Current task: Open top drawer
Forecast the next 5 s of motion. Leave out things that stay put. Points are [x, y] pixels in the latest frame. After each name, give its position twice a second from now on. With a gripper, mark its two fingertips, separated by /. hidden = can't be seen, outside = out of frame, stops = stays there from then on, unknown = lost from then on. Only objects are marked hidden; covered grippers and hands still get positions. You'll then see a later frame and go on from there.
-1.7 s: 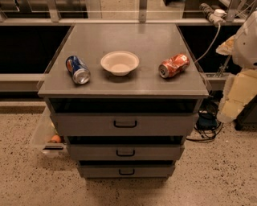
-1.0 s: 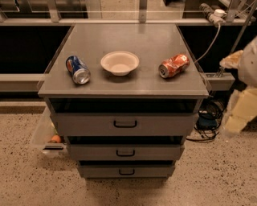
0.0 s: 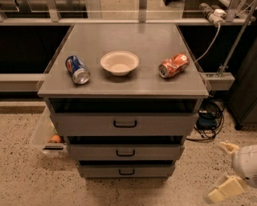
robot gripper: [219, 144]/[206, 200] [215, 142]/[204, 196] [204, 132]/[194, 183] [190, 122]/[179, 168] [178, 116]/[167, 161] [170, 111]/[159, 154] [171, 107]/[157, 148] [171, 105]/[156, 143] [170, 105]/[157, 144] [171, 107]/[159, 147] [171, 110]/[164, 151]

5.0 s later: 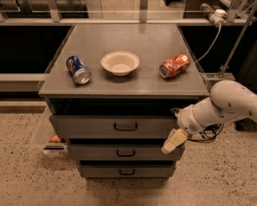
gray top drawer: [125, 120] [125, 122] [125, 124] [125, 124] [125, 125] [125, 125] [125, 125] [125, 125] [125, 125] [125, 126] [125, 129]
robot gripper: [171, 110]/[164, 151] [172, 113]/[166, 154] [172, 117]/[169, 157] [175, 120]/[180, 165] [180, 127]/[195, 174] [178, 123]/[191, 169] [172, 117]/[182, 160] [170, 117]/[176, 158] [170, 119]/[171, 163] [170, 120]/[172, 164] [171, 125]/[175, 169]

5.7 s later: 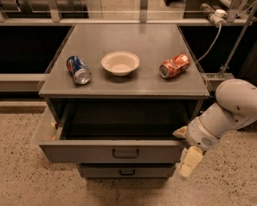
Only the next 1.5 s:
gray top drawer: [125, 134] [125, 137] [125, 139] [125, 141]
robot gripper: [174, 134]/[182, 178] [177, 137]/[186, 184] [180, 141]/[190, 191] [182, 143]/[193, 195]

